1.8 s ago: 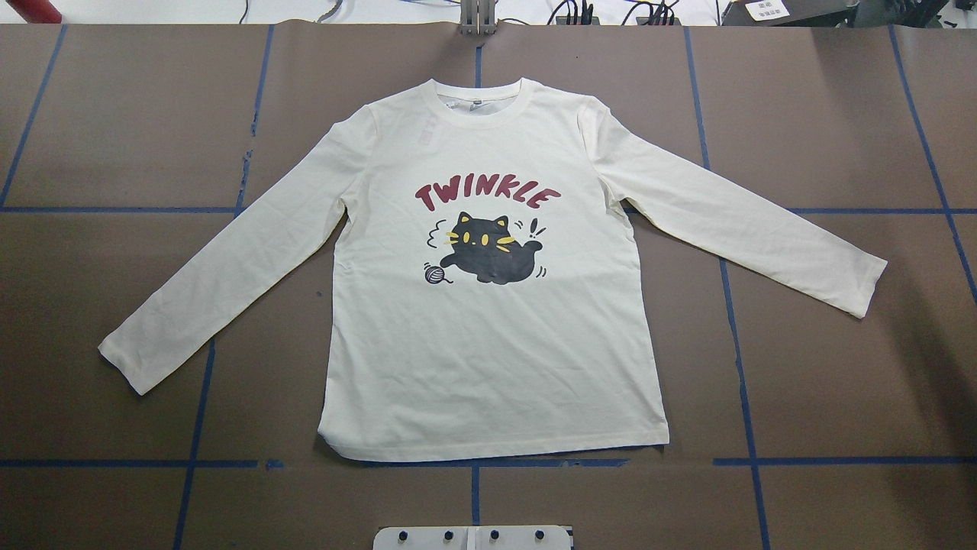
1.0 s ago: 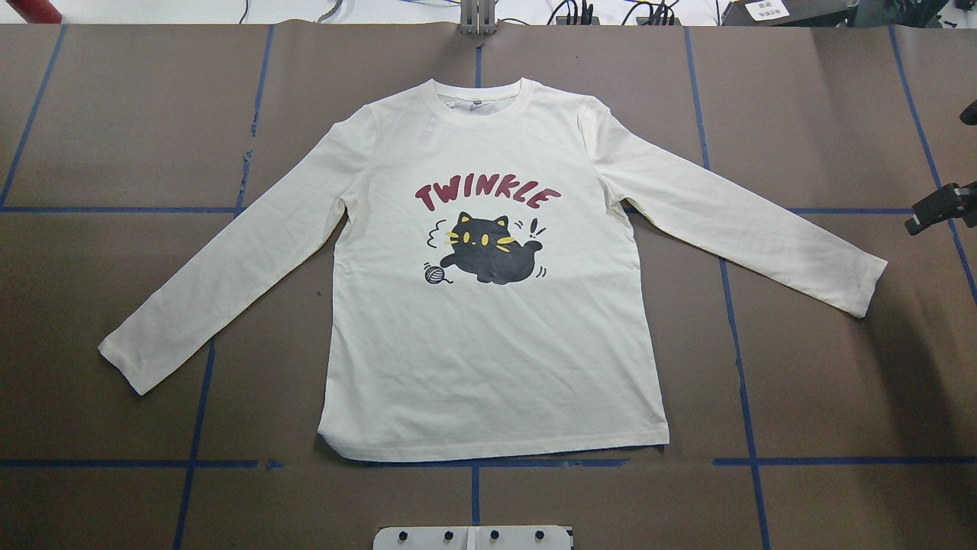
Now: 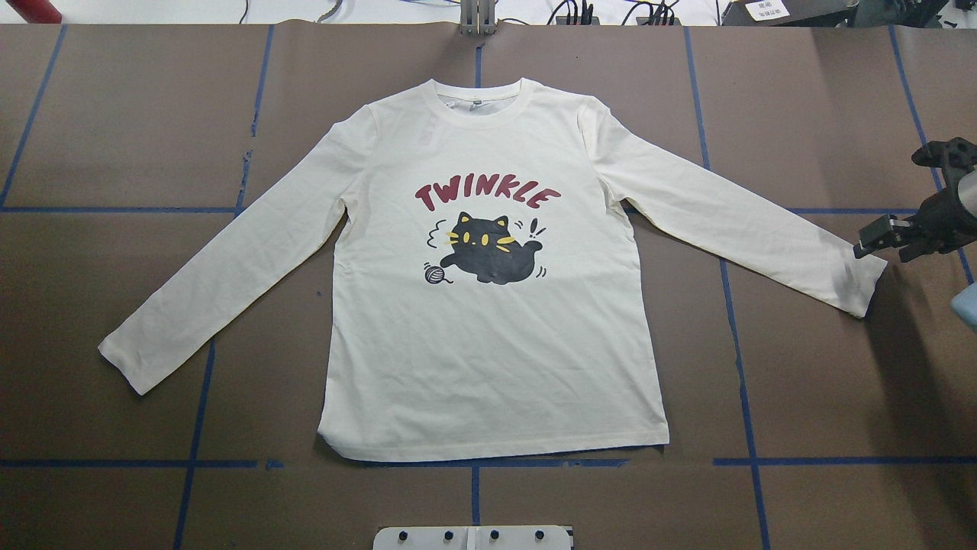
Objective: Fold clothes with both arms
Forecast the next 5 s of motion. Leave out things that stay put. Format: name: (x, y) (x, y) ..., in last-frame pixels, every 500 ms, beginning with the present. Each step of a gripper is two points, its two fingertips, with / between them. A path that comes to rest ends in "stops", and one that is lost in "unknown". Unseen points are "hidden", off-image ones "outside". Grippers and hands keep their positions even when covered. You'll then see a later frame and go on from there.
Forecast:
white long-sleeve cat-print shirt: (485, 270) (485, 270) (485, 270) (478, 269) (465, 270) (455, 272) stops
robot's left gripper: outside outside outside outside outside outside outside/(4, 144) (55, 230)/(109, 231) (86, 296)/(138, 293) (93, 321)/(138, 319) (103, 336)/(141, 335)
robot's right gripper: (856, 253)/(900, 256) (862, 260)/(889, 262) (867, 255)/(869, 255) (778, 202)/(778, 202) (558, 162)/(559, 162) (359, 190)/(360, 190) (312, 214)/(330, 219) (373, 180)/(427, 206) (555, 153)/(604, 183) (603, 158)/(653, 184) (602, 155)/(653, 182)

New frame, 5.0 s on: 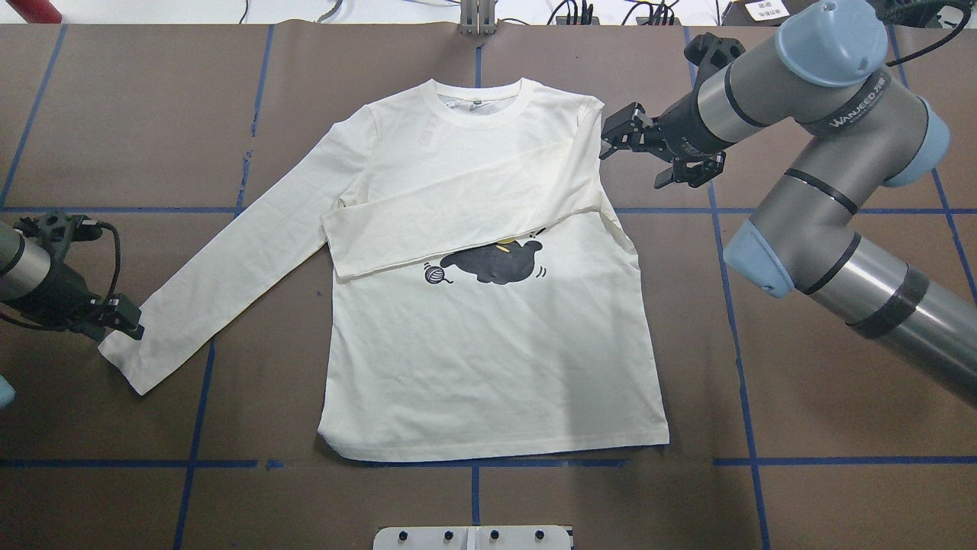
white long-sleeve cat-print shirt: (455, 273) (455, 273) (455, 273) (457, 273) (469, 272) (483, 272) (490, 274) stops
robot's left gripper: (103, 337)/(141, 336) (93, 347)/(129, 346) (105, 350)/(118, 349) (131, 344)/(132, 344) (244, 254)/(246, 253) (453, 185)/(454, 184) (598, 200)/(599, 200) (600, 199)/(622, 189) (507, 188)/(550, 168) (348, 200)/(391, 189) (308, 208)/(351, 199)
robot's right gripper: (602, 155)/(653, 182) (601, 154)/(652, 181) (602, 154)/(653, 181) (613, 160)/(664, 187) (673, 179)/(725, 202) (742, 192)/(795, 206) (753, 195)/(805, 208) (752, 200)/(804, 214) (684, 257)/(737, 276) (627, 357)/(677, 379) (632, 428)/(675, 447)

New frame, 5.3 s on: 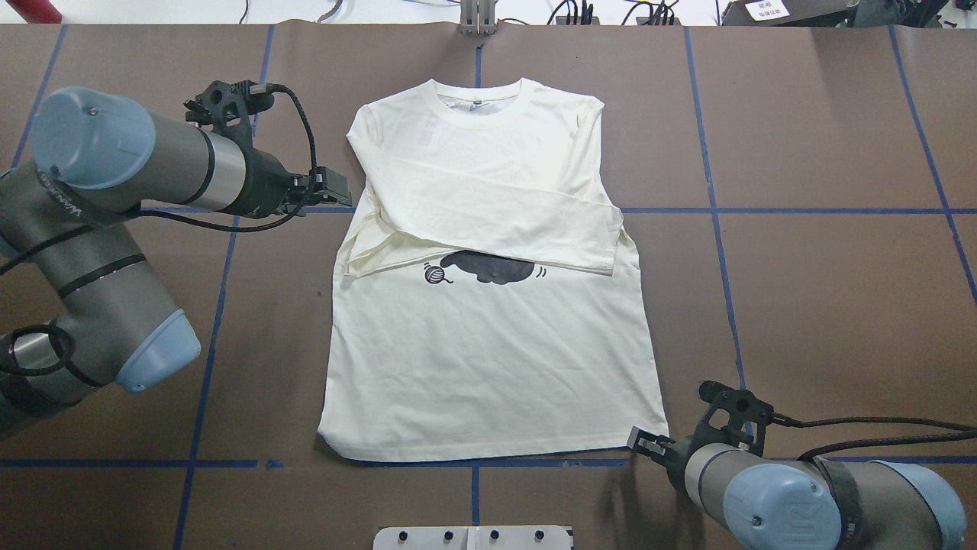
white long-sleeve cat-print shirt: (490, 275) (490, 275) (490, 275) (490, 275) (490, 275) (490, 275) (490, 275) (490, 275) (490, 275) (491, 284) (488, 305)
robot's left gripper: (307, 209)/(350, 201) (306, 211)/(350, 203) (309, 211)/(353, 201) (319, 279)/(363, 260) (322, 431)/(367, 411) (309, 461)/(355, 441) (313, 449)/(357, 430) (317, 448)/(352, 433) (343, 435)/(344, 435) (344, 433)/(345, 432) (315, 450)/(317, 450)
robot's right gripper: (641, 438)/(682, 456) (653, 440)/(676, 450) (662, 440)/(666, 442) (658, 436)/(658, 436) (655, 435)/(655, 435) (653, 435)/(654, 435) (655, 433)/(655, 433) (654, 432)/(655, 432) (655, 432)/(655, 432) (659, 433)/(659, 434) (673, 460)/(674, 460)

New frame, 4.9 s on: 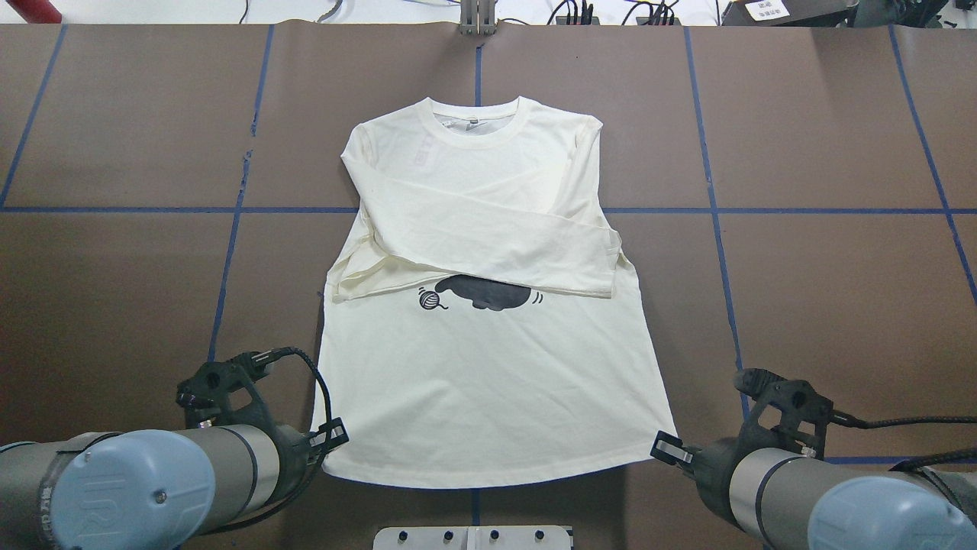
white long-sleeve cat-print shirt: (488, 299) (484, 321) (483, 294) (479, 263) (475, 234) (473, 217) stops
robot's left gripper: (324, 446)/(325, 446) (296, 471)/(297, 470) (323, 406)/(324, 406) (328, 276)/(329, 276) (332, 195)/(333, 194) (331, 163)/(332, 163) (329, 147)/(330, 146) (325, 150)/(327, 149) (321, 151)/(347, 136) (334, 143)/(357, 128) (327, 140)/(351, 125)
robot's right gripper: (672, 451)/(672, 451) (670, 492)/(670, 492) (670, 421)/(671, 421) (647, 290)/(647, 290) (639, 199)/(639, 199) (628, 164)/(629, 164) (626, 151)/(626, 151) (620, 150)/(620, 150) (602, 166)/(626, 173) (615, 267)/(643, 280) (623, 303)/(652, 319)

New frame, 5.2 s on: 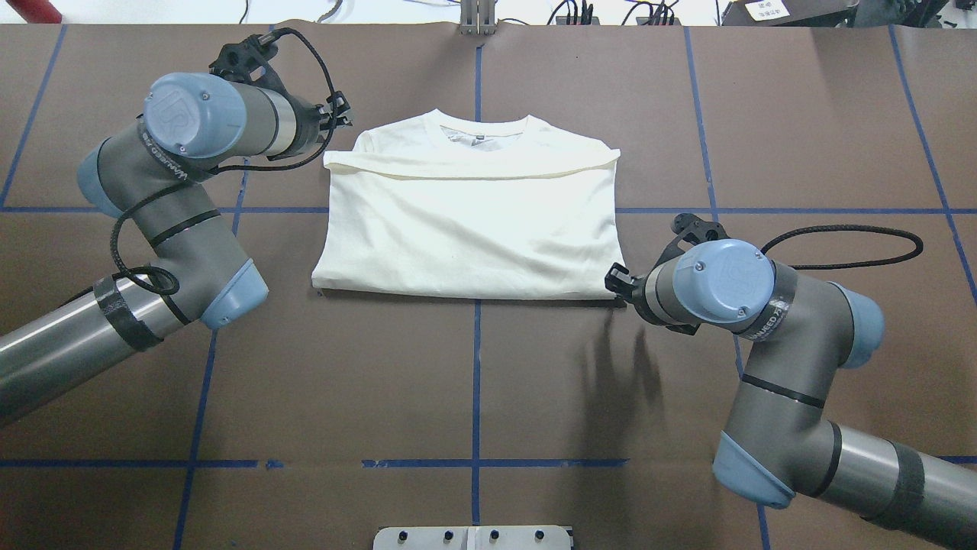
white long-sleeve cat-print shirt: (472, 211) (472, 211) (472, 211) (496, 245) (529, 289) (561, 334) (569, 364) (569, 365) (569, 365) (568, 365) (517, 334)
robot's left gripper: (324, 139)/(349, 124) (317, 135)/(343, 119) (314, 135)/(340, 119) (313, 136)/(339, 120) (316, 134)/(344, 116) (339, 140)/(368, 121) (340, 199)/(386, 169) (362, 315)/(408, 284) (385, 348)/(423, 325) (392, 338)/(408, 328) (361, 267)/(363, 266)
robot's right gripper: (620, 295)/(648, 313) (611, 270)/(638, 292) (607, 286)/(631, 307) (618, 298)/(619, 299) (637, 321)/(637, 321) (662, 484)/(664, 485) (643, 478)/(679, 498) (656, 287)/(714, 328) (670, 253)/(726, 290) stops

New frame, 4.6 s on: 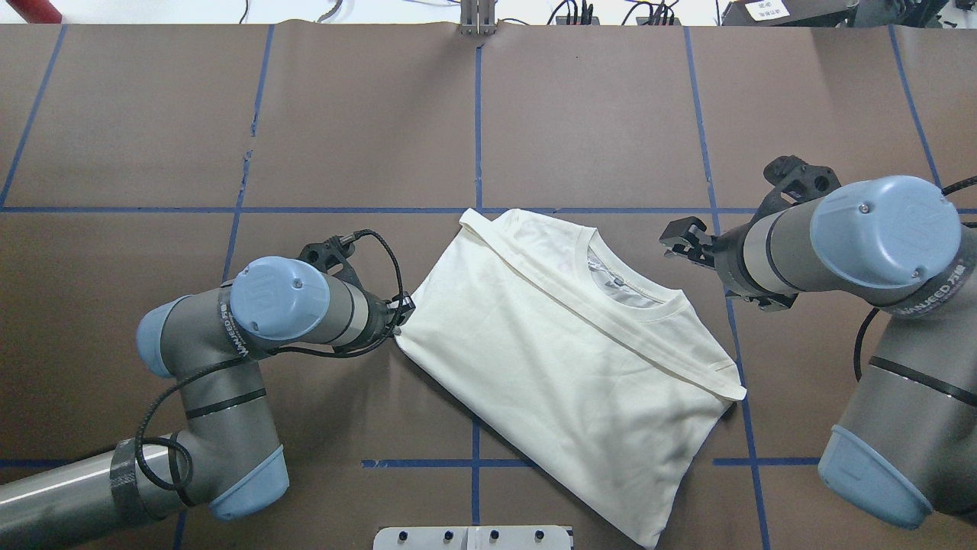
white long-sleeve cat-print shirt: (568, 365) (504, 325) (453, 248) (439, 232) (438, 231) (438, 231) (438, 231) (440, 231) (445, 231) stops
robot's left gripper: (392, 330)/(399, 326) (351, 238)/(353, 238) (372, 110)/(374, 109) (357, 95)/(380, 83) (304, 136)/(344, 114) (295, 143)/(336, 122) stops
robot's right gripper: (671, 252)/(727, 289) (669, 254)/(725, 291) (652, 254)/(708, 290) (586, 248)/(641, 282) (485, 248)/(543, 266) (459, 288)/(517, 283) (472, 319)/(526, 305) (487, 323)/(539, 309) (570, 321)/(624, 301) (607, 322)/(663, 299) (530, 326)/(589, 333)

